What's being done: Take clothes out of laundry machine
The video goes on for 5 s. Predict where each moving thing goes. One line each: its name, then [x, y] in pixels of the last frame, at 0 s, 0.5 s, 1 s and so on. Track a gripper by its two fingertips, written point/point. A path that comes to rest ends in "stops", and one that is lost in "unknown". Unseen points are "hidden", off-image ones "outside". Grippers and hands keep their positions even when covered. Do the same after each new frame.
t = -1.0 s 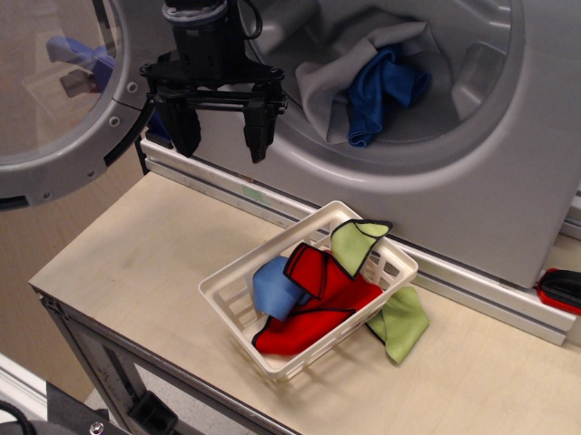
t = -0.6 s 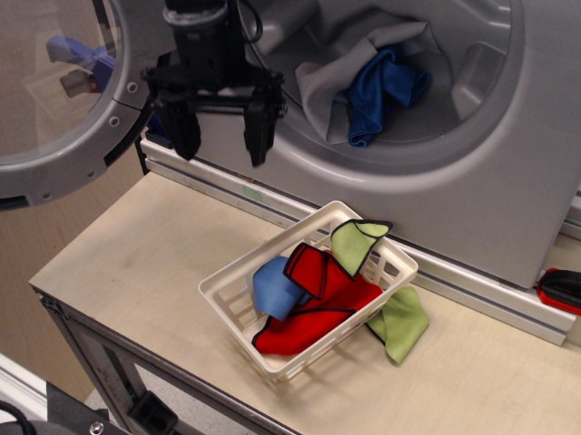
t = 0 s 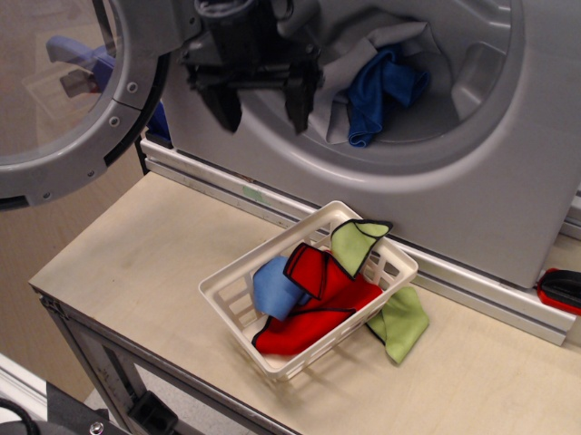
gray cloth: [361, 77] [361, 77] [361, 77] [365, 81] [373, 85] [361, 90] [307, 129] [295, 179] [310, 245] [309, 250] [296, 280]
dark blue cloth: [381, 92] [381, 92] [381, 92] [384, 97] [390, 98] [381, 103] [327, 150] [306, 202] [323, 270] [328, 278] [321, 307]
green cloth with black trim: [357, 243] [357, 243] [357, 243] [357, 243] [357, 243] [357, 243] [357, 243] [358, 244] [367, 250] [378, 247] [379, 247]
black robot gripper: [232, 131]/[300, 133] [273, 97]/[340, 97] [305, 88]/[370, 92] [318, 119]/[382, 131] [331, 124]/[386, 132] [329, 128]/[350, 132] [269, 176]/[283, 179] [238, 227]/[254, 231] [255, 286]/[271, 292] [247, 273]/[298, 280] [234, 233]/[311, 236]

